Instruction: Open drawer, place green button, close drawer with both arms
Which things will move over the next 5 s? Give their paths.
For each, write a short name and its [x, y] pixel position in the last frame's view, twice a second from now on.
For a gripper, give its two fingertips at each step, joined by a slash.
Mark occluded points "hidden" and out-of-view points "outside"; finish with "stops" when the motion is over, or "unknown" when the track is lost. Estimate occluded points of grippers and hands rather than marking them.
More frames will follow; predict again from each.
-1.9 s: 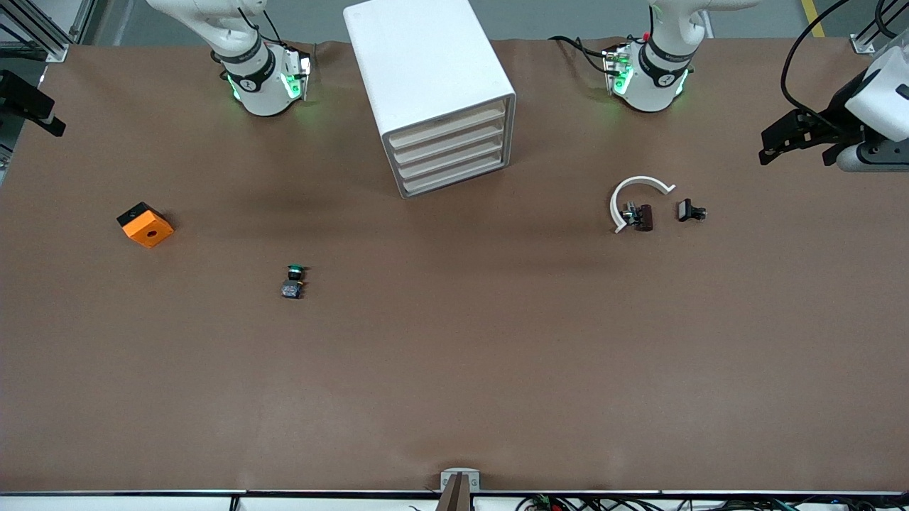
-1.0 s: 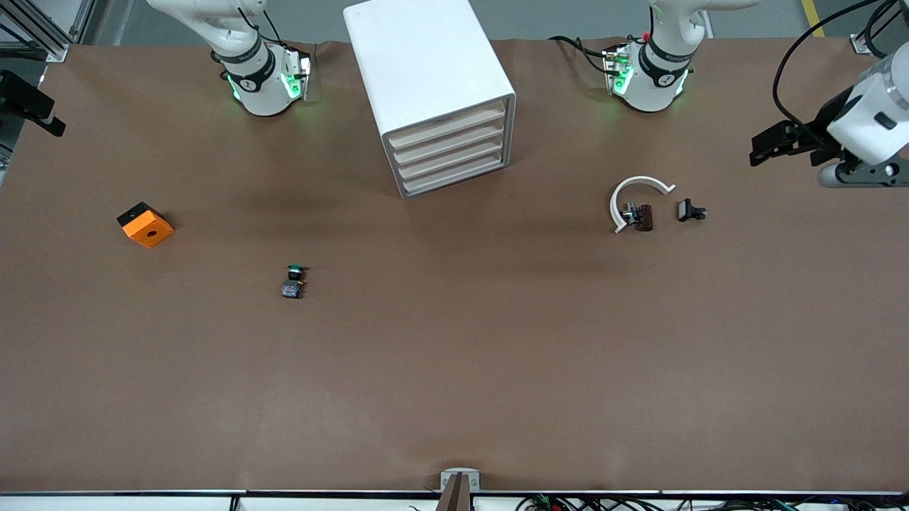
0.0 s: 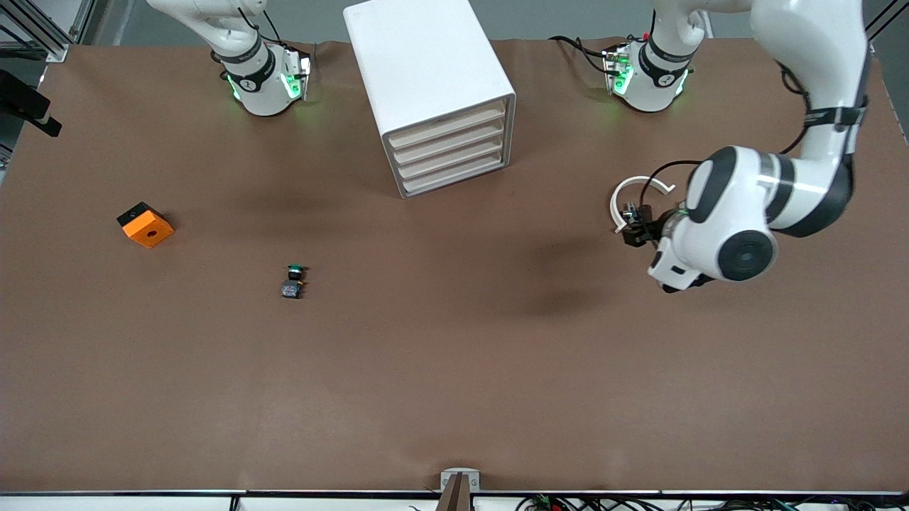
robot's left gripper: [632, 228]/[674, 213] [571, 218]/[596, 187] [531, 185]/[542, 153] [505, 177]/[508, 148] [501, 175]/[500, 148] [490, 161]/[489, 142] [487, 160]/[485, 143] [484, 157]/[483, 146] stops
robot's right gripper: outside/[56, 131] outside/[53, 131] outside/[53, 131] outside/[52, 132] outside/[49, 132] [15, 155]/[72, 159] [69, 210]/[119, 214] [146, 237]/[190, 242] [218, 249]/[258, 255] [257, 265]/[294, 270] [270, 283]/[305, 288]

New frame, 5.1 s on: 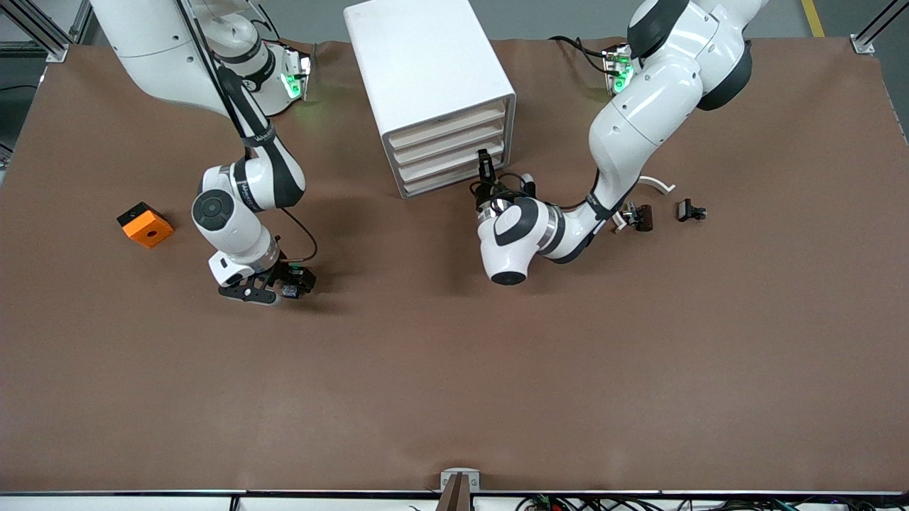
green button: [294, 281] [294, 281] [294, 281] [296, 278] [335, 256] [392, 225] [433, 204] [469, 186] [469, 191] [470, 195] [470, 199]
white drawer: [442, 139] [445, 146] [449, 157] [458, 175] [464, 187] stops
robot's left gripper: [482, 155]/[481, 150] [487, 167]/[486, 163] [492, 179]/[491, 175] [502, 202]/[501, 197] [508, 213]/[506, 208] [515, 217]/[512, 211] [518, 228]/[511, 204] [519, 232]/[513, 203] [523, 239]/[532, 204] [534, 248]/[556, 213] [537, 241]/[564, 209]
robot's right gripper: [272, 284]/[306, 289] [272, 285]/[306, 291] [282, 287]/[300, 290] [287, 286]/[302, 290] [325, 258]/[340, 266] [401, 215]/[414, 225] [445, 192]/[457, 203] [459, 189]/[470, 199] [458, 192]/[469, 202] [457, 199]/[468, 208] [459, 202]/[472, 212]

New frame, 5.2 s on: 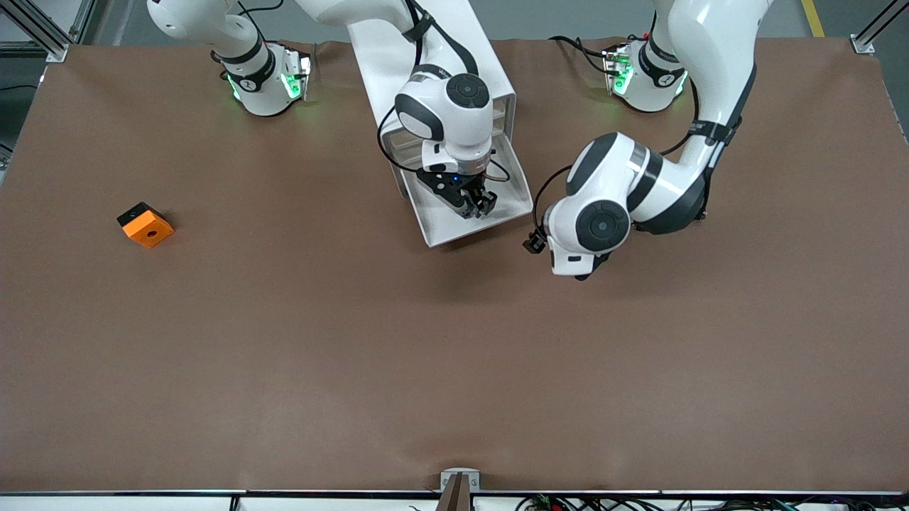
green button: [470, 200] [470, 200] [470, 200] [470, 200] [470, 200] [469, 199] [466, 196] [458, 181] [449, 162] hidden hidden
white drawer: [466, 192] [466, 192] [466, 192] [466, 192] [466, 192] [465, 190] [463, 188] [455, 172] [447, 151] [442, 139] [442, 139]
robot's left gripper: [533, 235]/[561, 205] [528, 230]/[559, 205] [519, 241]/[556, 225] [498, 244]/[534, 231] [488, 239]/[524, 230] [484, 236]/[519, 228] [477, 231]/[513, 222] [466, 217]/[501, 207] [457, 193]/[491, 183] [447, 177]/[480, 165] [444, 173]/[477, 161]
robot's right gripper: [458, 199]/[478, 215] [444, 200]/[477, 220] [377, 208]/[418, 225] [239, 219]/[287, 229] [94, 212]/[145, 215] [34, 194]/[91, 195] outside/[60, 193] outside/[46, 177] outside/[40, 157] outside/[46, 156] outside/[52, 149]

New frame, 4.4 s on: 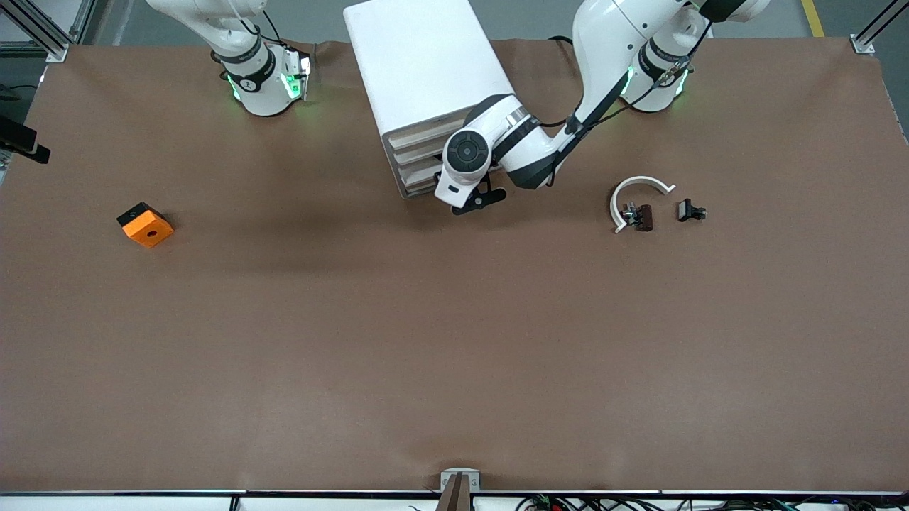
robot's left gripper: [448, 179]/[481, 167] [444, 173]/[477, 161] [441, 181]/[473, 167] [467, 216]/[501, 199] [505, 241]/[544, 230] [585, 236]/[632, 235] [654, 204]/[707, 209] [694, 178]/[750, 186] [714, 159]/[771, 165] [719, 145]/[780, 151] [740, 141]/[802, 144]
robot's right gripper: outside/[45, 157] outside/[51, 150] outside/[62, 142] [13, 137]/[73, 140] [7, 136]/[66, 140] [14, 127]/[73, 131] [16, 129]/[74, 133] [11, 132]/[70, 136] outside/[60, 126] stops

